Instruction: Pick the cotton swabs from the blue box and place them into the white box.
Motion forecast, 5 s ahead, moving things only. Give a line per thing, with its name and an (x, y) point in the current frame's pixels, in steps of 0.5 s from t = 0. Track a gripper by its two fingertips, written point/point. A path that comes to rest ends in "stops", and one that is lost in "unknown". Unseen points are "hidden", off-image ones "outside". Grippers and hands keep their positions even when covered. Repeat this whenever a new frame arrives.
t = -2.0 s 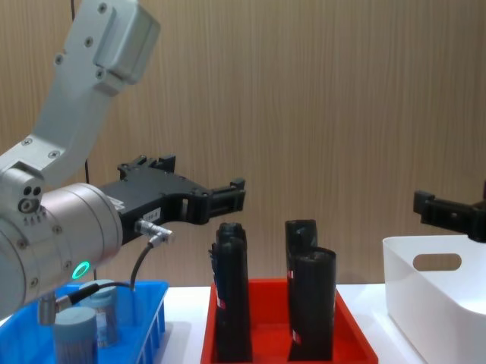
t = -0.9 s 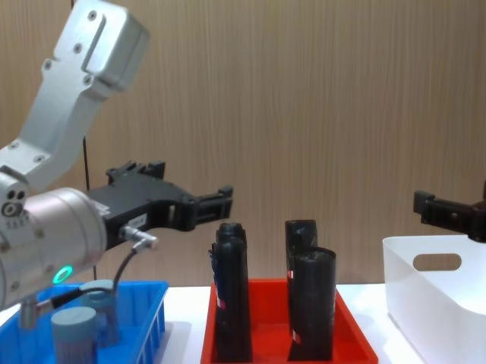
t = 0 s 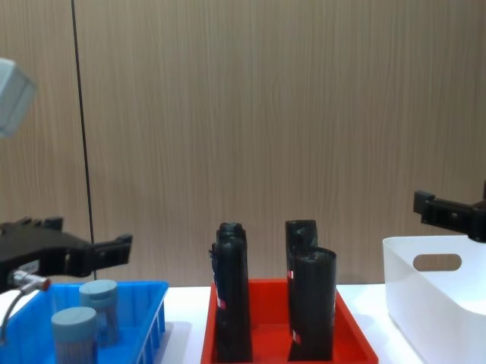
cotton swab jar with light blue lid: (75, 340) (75, 340) (75, 340) (75, 340) (75, 340) (75, 340) (76, 340) (76, 337) (79, 322) (96, 280) (113, 238)
left gripper: (128, 240)/(59, 223) (93, 275)/(26, 262) (75, 299)/(11, 287) (79, 310)/(22, 303) (85, 315)/(41, 310) (92, 318)/(57, 313) (97, 323)/(69, 317) (100, 322)/(75, 315) (101, 306)/(77, 298) (118, 265)/(92, 254) (135, 223)/(107, 209)

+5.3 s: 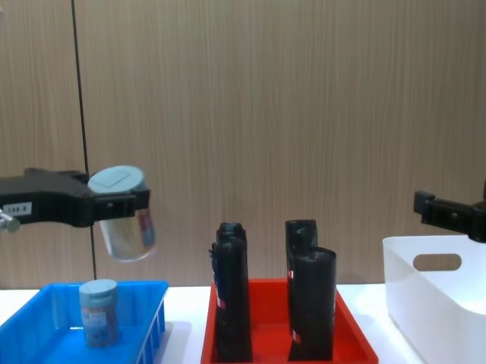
cotton swab jar with light blue lid: (123, 213) (164, 202) (197, 214) (202, 224) stops
left gripper: (145, 199)/(115, 183) (181, 187)/(150, 169) (207, 196)/(178, 175) (212, 206)/(182, 184) stops
right gripper: (418, 202)/(484, 190) (418, 202)/(484, 190) (418, 202)/(484, 190) (418, 202)/(484, 190) (407, 204)/(473, 189) (390, 208)/(451, 190) (360, 220)/(409, 196) (311, 240)/(352, 209) (274, 250)/(313, 217) (243, 258)/(279, 224) (211, 265)/(245, 231)

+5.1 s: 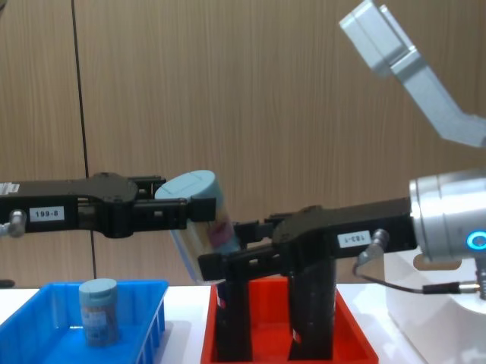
cotton swab jar with light blue lid: (201, 227) (201, 227) (199, 229) (194, 232) (215, 225) (268, 205) (321, 185) (404, 158) (459, 172) (462, 262) (463, 317)
right gripper: (204, 267)/(238, 233) (184, 265)/(220, 232) (170, 263)/(202, 235) (169, 264)/(192, 241) (190, 256)/(214, 235) (244, 233)/(266, 217) (298, 210)/(319, 199) (379, 180)/(399, 171) (434, 191)/(453, 184) (439, 211)/(471, 200) (439, 223)/(481, 210)

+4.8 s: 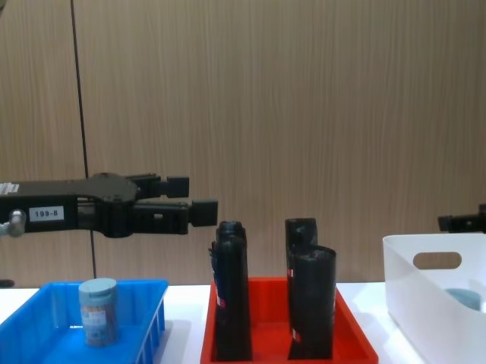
left gripper: (213, 213)/(185, 187) (215, 214)/(185, 188) (233, 217)/(192, 191) (245, 216)/(196, 191) (250, 210)/(193, 186) (248, 199)/(184, 175) (244, 187)/(175, 164) (242, 184)/(172, 161) stops
right gripper: (441, 223)/(481, 210) (437, 223)/(479, 209) (426, 228)/(472, 213) (417, 230)/(468, 213) (413, 225)/(470, 209) (415, 213)/(477, 199) (418, 202)/(484, 190) (418, 202)/(484, 190) (417, 204)/(484, 191) (409, 218)/(475, 202) (378, 250)/(439, 229)

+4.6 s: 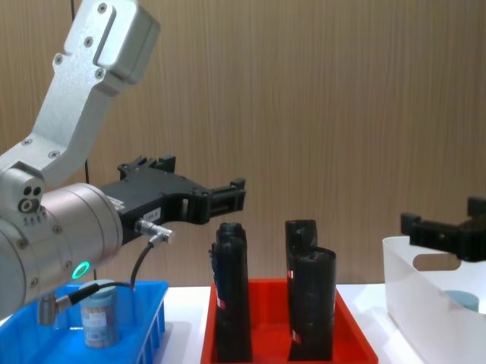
black roll of garbage bags: (313, 306) (313, 306) (313, 306) (313, 306) (313, 306) (313, 300) (314, 284) (314, 269) (349, 205) (409, 159) (448, 165)
right gripper: (405, 224)/(471, 207) (371, 257)/(431, 235) (327, 279)/(385, 256) (305, 288)/(359, 265) (293, 289)/(341, 268) (286, 280)/(329, 261) (288, 256)/(324, 240) (289, 232)/(320, 220) (328, 165)/(355, 157) (389, 123)/(415, 116) (428, 133)/(452, 125)

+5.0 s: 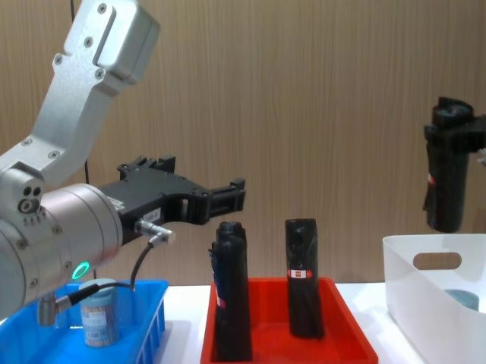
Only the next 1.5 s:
black roll of garbage bags: (448, 165) (470, 236) (482, 288) (481, 307)
right gripper: (428, 133)/(452, 125) (433, 155)/(473, 147) (437, 168)/(484, 161) (437, 168)/(484, 161)

